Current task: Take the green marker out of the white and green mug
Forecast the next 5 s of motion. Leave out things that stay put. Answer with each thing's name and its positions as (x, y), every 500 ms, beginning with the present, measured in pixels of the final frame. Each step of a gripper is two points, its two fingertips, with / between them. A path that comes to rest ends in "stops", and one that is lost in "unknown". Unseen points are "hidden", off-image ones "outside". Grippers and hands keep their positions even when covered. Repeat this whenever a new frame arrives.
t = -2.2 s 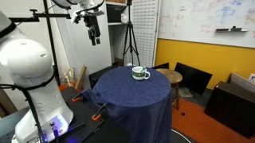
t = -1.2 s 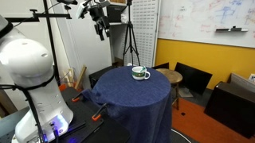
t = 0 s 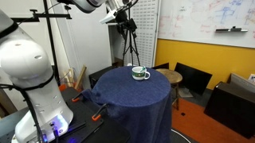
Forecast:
gripper: (135, 37)/(126, 39) (139, 45)/(130, 45) (140, 53)/(131, 52) (140, 54)/(131, 53) (141, 59)/(133, 58) (143, 62)/(135, 61) (144, 63)/(136, 61) (145, 65)/(137, 63) (147, 66)/(139, 64) (147, 67)/(140, 65) (146, 67)/(141, 66)

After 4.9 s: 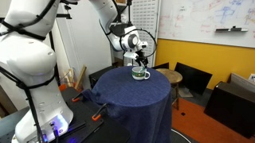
green marker: (141, 72) (141, 72) (141, 72) (141, 71) (142, 69) (142, 64) (139, 59) (134, 59) (128, 61) (122, 64) (119, 66)
gripper: (146, 67)/(141, 66) (146, 67)/(142, 66) (145, 67)/(143, 67) (145, 67)/(144, 66) (146, 63)/(144, 63) (145, 57)/(143, 57) (143, 51)/(141, 51) (137, 50)/(135, 50) (128, 50)/(126, 50) (121, 56)/(119, 56) (125, 63)/(122, 63)

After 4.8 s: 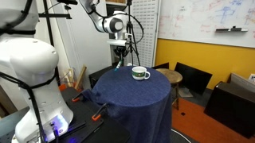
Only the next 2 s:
green marker: (118, 66) (119, 68) (120, 69) (120, 74) (120, 80)
gripper: (123, 61)/(121, 60) (125, 65)/(122, 65) (122, 65)/(120, 65) (122, 65)/(119, 65) (125, 63)/(116, 63)

